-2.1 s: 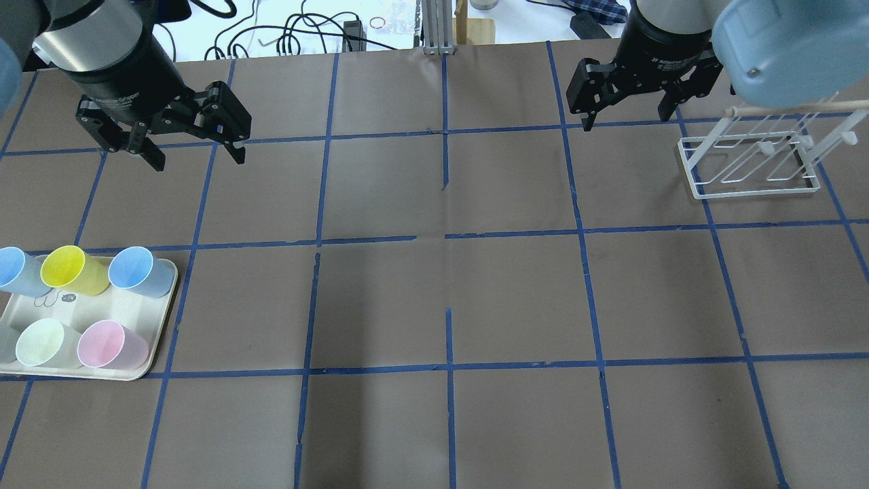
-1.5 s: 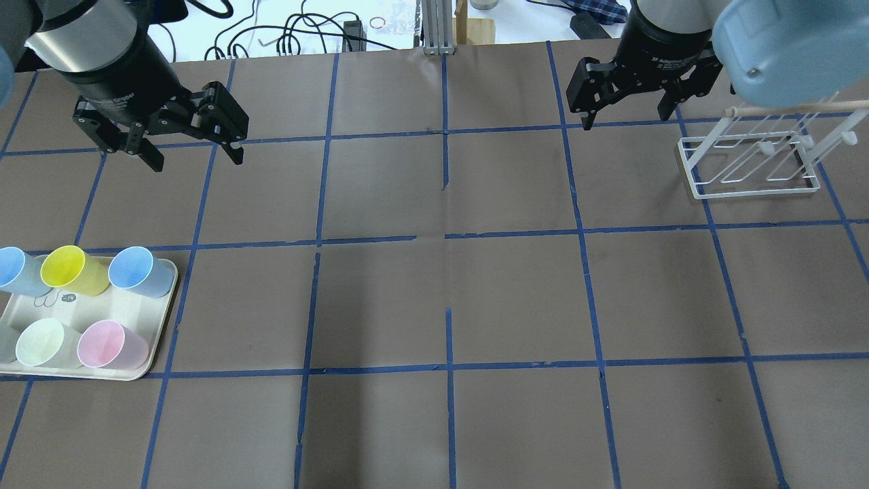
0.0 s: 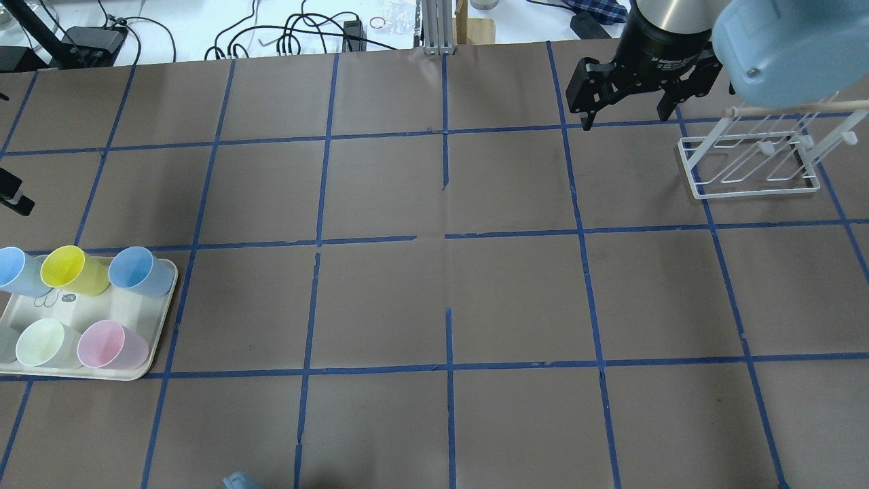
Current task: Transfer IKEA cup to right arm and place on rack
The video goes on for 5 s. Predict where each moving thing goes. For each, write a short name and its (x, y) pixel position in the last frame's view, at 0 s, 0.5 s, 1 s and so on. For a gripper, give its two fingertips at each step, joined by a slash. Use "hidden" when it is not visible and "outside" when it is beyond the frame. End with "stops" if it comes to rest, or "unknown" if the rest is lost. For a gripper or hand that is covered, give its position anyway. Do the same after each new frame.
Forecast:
light blue plastic cup: (22, 272) (22, 272) (22, 272) (22, 272) (22, 272) (22, 272) (19, 273) (9, 270) hidden (15, 213) (138, 147)
robot's left gripper: outside/(22, 208) outside/(16, 233) outside/(1, 253) outside outside outside outside outside outside outside (110, 153)/(110, 152)

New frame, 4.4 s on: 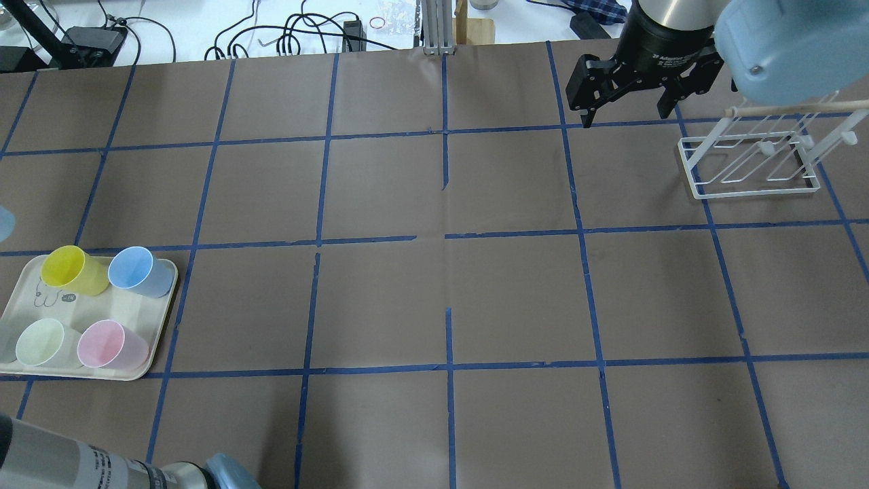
light blue plastic cup: (0, 221) (124, 154) (211, 136) (294, 122) (373, 105) (451, 88) (464, 86) (478, 86) stops
robot's left gripper: outside (92, 155)/(93, 154) (228, 149)/(229, 148) (341, 131)/(340, 129) (422, 118)/(422, 116) (447, 119)/(446, 118) (457, 118)/(456, 117) (472, 119)/(471, 117) stops
robot's right gripper: (589, 121)/(660, 113) (595, 120)/(667, 113) (592, 96)/(663, 99) (606, 74)/(668, 99) (589, 101)/(647, 141) (542, 62)/(584, 132) outside/(599, 84) (551, 17)/(564, 104) (532, 27)/(545, 114) (505, 29)/(522, 115) (494, 34)/(511, 115)

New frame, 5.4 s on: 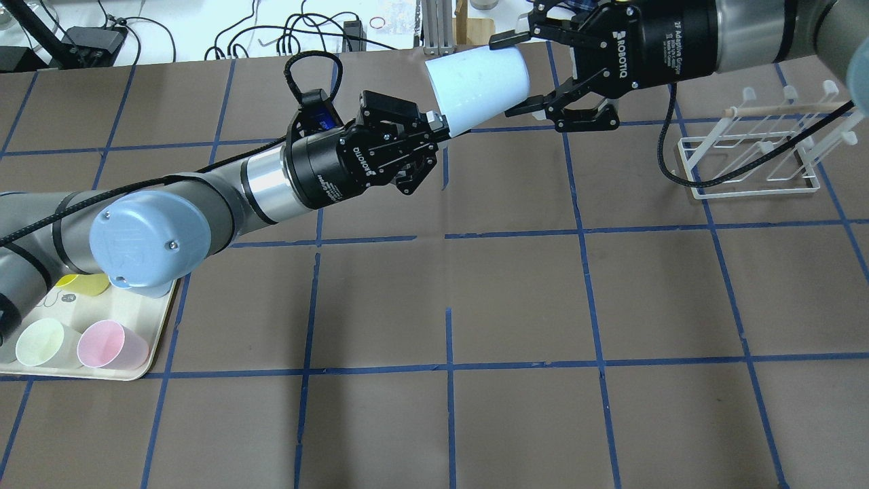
light blue plastic cup: (477, 88) (480, 84) (487, 83) (528, 89) (582, 118) (632, 138) (722, 145) (776, 136) (791, 131) (782, 126) (771, 134)
robot's left gripper: (473, 120)/(472, 118) (474, 128)/(470, 112) (436, 141)/(415, 79) (361, 169)/(348, 113) (342, 211)/(351, 167) (289, 239)/(324, 210) (225, 222)/(277, 207) (200, 183)/(265, 175) (175, 163)/(247, 152) (164, 151)/(238, 145) (157, 147)/(232, 142)
robot's right gripper: (490, 46)/(503, 105) (494, 42)/(509, 101) (502, 32)/(518, 90) (536, 46)/(558, 96) (593, 90)/(624, 124) (642, 120)/(681, 138) (706, 127)/(751, 127) (773, 121)/(818, 117) (779, 116)/(823, 111) (771, 107)/(813, 102) (762, 113)/(802, 109)

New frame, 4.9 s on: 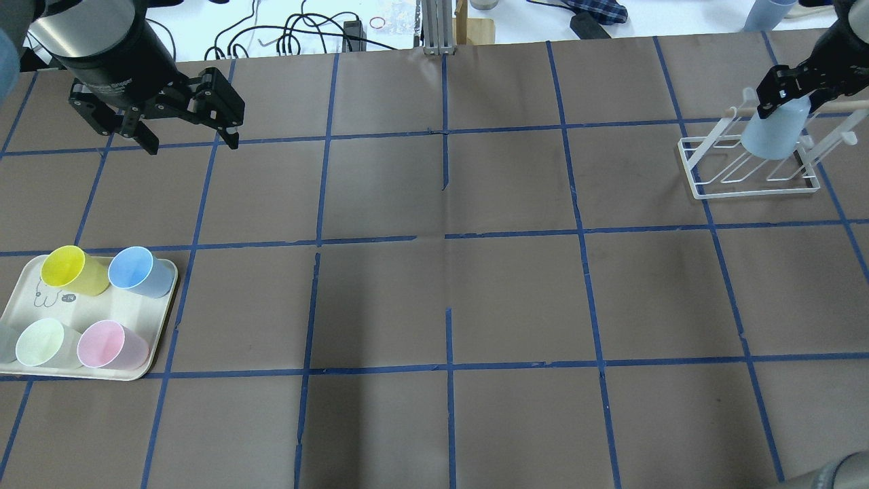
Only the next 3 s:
light blue plastic cup: (775, 126) (761, 153) (754, 166) stops
robot's right gripper: (765, 110)/(806, 106) (756, 118)/(797, 115) (755, 100)/(816, 93) (706, 88)/(774, 77) (616, 131)/(694, 122) (598, 158)/(675, 150) (593, 163)/(669, 155)

